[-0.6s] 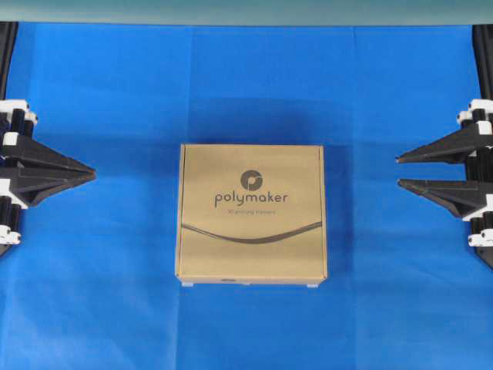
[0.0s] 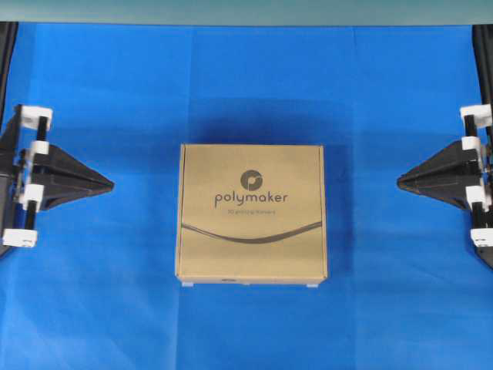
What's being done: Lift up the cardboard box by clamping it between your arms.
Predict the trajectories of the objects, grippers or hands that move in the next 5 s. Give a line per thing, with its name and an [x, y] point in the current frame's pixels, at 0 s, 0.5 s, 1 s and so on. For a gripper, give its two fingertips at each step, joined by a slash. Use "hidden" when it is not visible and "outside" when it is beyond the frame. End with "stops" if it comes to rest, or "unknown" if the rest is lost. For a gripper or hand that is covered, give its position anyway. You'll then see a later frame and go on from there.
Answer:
brown polymaker cardboard box: [251, 214] [251, 214] [251, 214] [251, 214] [251, 214] [251, 214] [251, 214] [250, 208] [249, 197] [249, 186] [255, 180]
left gripper: [113, 184]/[113, 187] [122, 182]/[121, 208] [132, 179]/[131, 224] [149, 170]/[149, 225] [169, 173]/[170, 227] [183, 174]/[184, 229] [184, 174]/[184, 229] [177, 163]/[177, 222] [166, 146]/[165, 210] [154, 130]/[153, 200] [157, 120]/[156, 194]
right gripper: [398, 180]/[398, 184] [396, 178]/[395, 200] [391, 174]/[388, 214] [368, 166]/[367, 220] [341, 172]/[340, 225] [319, 180]/[320, 234] [318, 180]/[319, 234] [324, 170]/[325, 227] [333, 152]/[335, 215] [343, 133]/[345, 204] [353, 127]/[355, 200]

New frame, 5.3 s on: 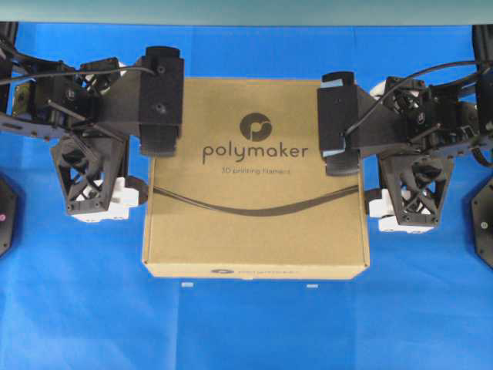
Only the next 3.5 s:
brown polymaker cardboard box: [256, 179] [255, 183] [254, 201] [251, 209] stops
left gripper: [157, 118]/[156, 193] [167, 131]/[166, 200] [180, 156]/[178, 216] [184, 167]/[182, 224] [186, 169]/[183, 225] [183, 169]/[180, 225] [165, 165]/[162, 219] [150, 161]/[148, 215]
right gripper: [354, 126]/[357, 199] [345, 134]/[346, 203] [330, 163]/[330, 222] [321, 172]/[321, 228] [320, 177]/[320, 231] [324, 177]/[323, 231] [344, 174]/[340, 227] [360, 171]/[354, 224]

